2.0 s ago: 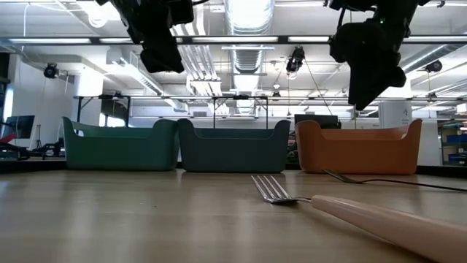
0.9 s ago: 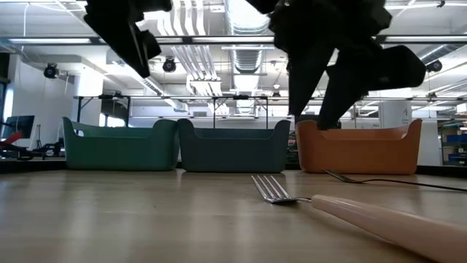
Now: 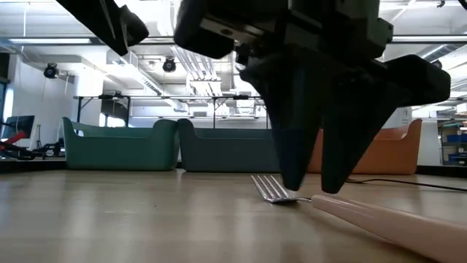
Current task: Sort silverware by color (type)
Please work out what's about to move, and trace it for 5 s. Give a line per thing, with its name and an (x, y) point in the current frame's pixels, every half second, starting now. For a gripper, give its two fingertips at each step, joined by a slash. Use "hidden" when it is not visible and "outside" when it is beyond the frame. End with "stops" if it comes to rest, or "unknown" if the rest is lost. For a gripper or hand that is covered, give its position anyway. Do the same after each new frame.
pink-handled fork: (372, 218) (376, 211) (372, 205) (376, 124) (332, 63) (367, 91) (371, 111) hidden hidden hidden hidden
robot's left gripper: (120, 50)/(111, 41) (114, 61)/(104, 53) (118, 64)/(108, 57) (123, 64)/(114, 58) (156, 62)/(152, 59) (183, 69)/(186, 66) (196, 59)/(200, 56) (192, 64)/(196, 61) (182, 72)/(184, 69) (179, 63)/(180, 59) (178, 60)/(180, 55)
robot's right gripper: (303, 185)/(334, 189) (334, 202)/(350, 203) (359, 226)/(366, 225) (330, 125)/(332, 125) (315, 66)/(316, 66) (351, 96)/(351, 96) (353, 118)/(354, 116) (356, 108)/(360, 109) (377, 122)/(382, 122) (385, 164)/(389, 162) (378, 188)/(381, 185)

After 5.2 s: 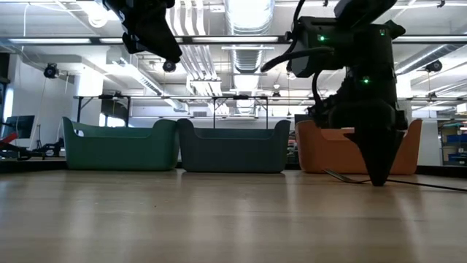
black fork: (391, 181) (388, 180) (347, 132) (306, 84) (272, 46) (267, 46) (256, 41) (247, 40) (245, 42) (226, 52) (169, 86)
robot's left gripper: (178, 60)/(180, 55) (178, 60)/(180, 55) (183, 54)/(183, 49) (207, 31)/(208, 23) (229, 37)/(232, 28) (251, 59)/(259, 46) (252, 56)/(260, 44) (249, 61)/(257, 51) (252, 58)/(253, 58) (229, 77)/(229, 77) (136, 97)/(136, 97)
robot's right gripper: (377, 193)/(380, 191) (371, 195)/(371, 195) (326, 133)/(326, 133) (269, 33)/(269, 33) (265, 38)/(265, 38) (261, 35)/(261, 35) (248, 22)/(248, 22) (243, 20)/(243, 20) (243, 20)/(243, 20) (251, 19)/(255, 27) (311, 62)/(314, 66)

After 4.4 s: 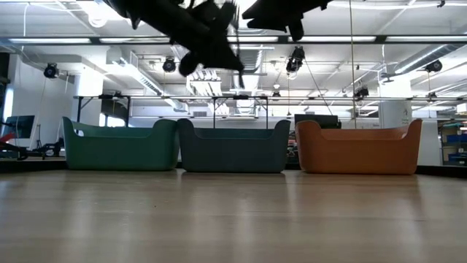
black fork: (238, 45) (180, 79) (122, 113) hidden hidden hidden hidden hidden hidden hidden hidden
black fork: hidden hidden hidden hidden hidden hidden hidden hidden hidden (362, 124) (294, 64)
robot's left gripper: (244, 66)/(244, 66) (144, 95)/(144, 95) (112, 118)/(112, 119) (114, 113)/(115, 116) (159, 65)/(158, 54) (159, 25)/(153, 9) outside outside outside (221, 44)/(223, 35) (249, 37)/(253, 29)
robot's right gripper: (244, 18)/(248, 25) (299, 52)/(303, 58) (338, 77)/(342, 80) (371, 62)/(374, 69) outside outside outside outside outside (348, 126)/(348, 126) (282, 47)/(282, 47)

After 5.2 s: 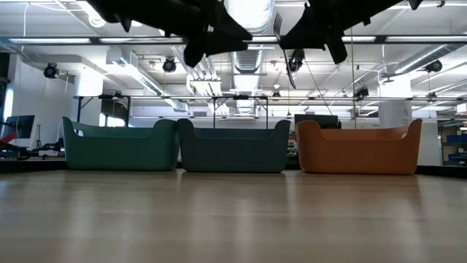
black fork: (284, 50) (278, 39) (276, 35) (274, 31) (274, 32) (265, 44) (213, 68) (136, 95) hidden hidden hidden
robot's left gripper: (248, 43)/(252, 36) (264, 52)/(270, 44) (274, 55)/(282, 44) (272, 57)/(279, 48) (280, 52)/(283, 48) (280, 55)/(280, 55) (208, 95)/(208, 95) (125, 107)/(125, 107) (119, 109)/(121, 112) (138, 107)/(142, 105) (182, 52)/(183, 41)
robot's right gripper: (281, 46)/(281, 46) (275, 33)/(275, 33) (274, 29)/(274, 29) (272, 20)/(272, 20) (272, 21)/(272, 21) (273, 25)/(274, 26) (296, 41)/(300, 48) (335, 79)/(337, 84) (362, 78)/(365, 88) (466, 52)/outside outside

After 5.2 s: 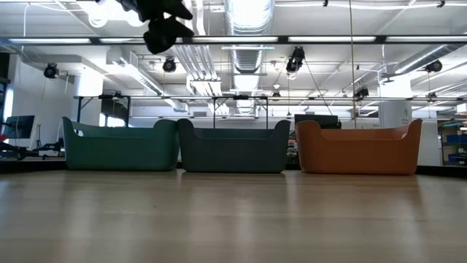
pink-handled fork: hidden hidden hidden hidden (401, 87) (359, 83) (364, 116) (367, 132) hidden hidden hidden
robot's left gripper: (191, 35)/(191, 22) (194, 30)/(194, 17) (194, 31)/(194, 18) (196, 29)/(196, 16) (208, 13)/outside (212, 17)/(213, 5) (223, 26)/(225, 14) (221, 27)/(223, 15) (217, 24)/(219, 11) (215, 22)/(216, 10) (215, 19)/(214, 5)
robot's right gripper: outside outside outside outside (370, 70)/(370, 70) (353, 80)/(353, 80) (355, 110)/(355, 109) (356, 108)/(361, 108) (404, 88)/(404, 97) outside outside

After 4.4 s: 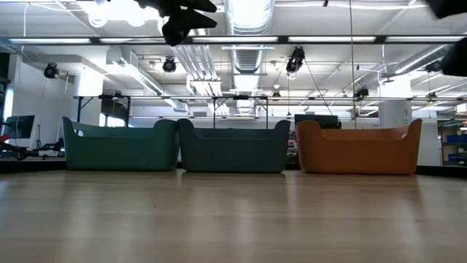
black fork: hidden hidden hidden hidden hidden hidden (404, 128) (303, 94) (282, 77) (261, 61) (240, 44)
robot's left gripper: (215, 23)/(216, 11) (215, 20)/(214, 7) (215, 17)/(214, 3) (214, 10)/outside (214, 11)/outside (214, 11)/outside (199, 32)/(196, 15) (209, 43)/(212, 31) (215, 31)/(220, 20) (215, 22)/(220, 12) (233, 12)/(239, 3)
robot's right gripper: outside outside outside outside outside outside (419, 134)/(419, 134) (298, 93)/(298, 93) (249, 59)/(249, 59) (239, 40)/(239, 40) (237, 36)/(237, 36)

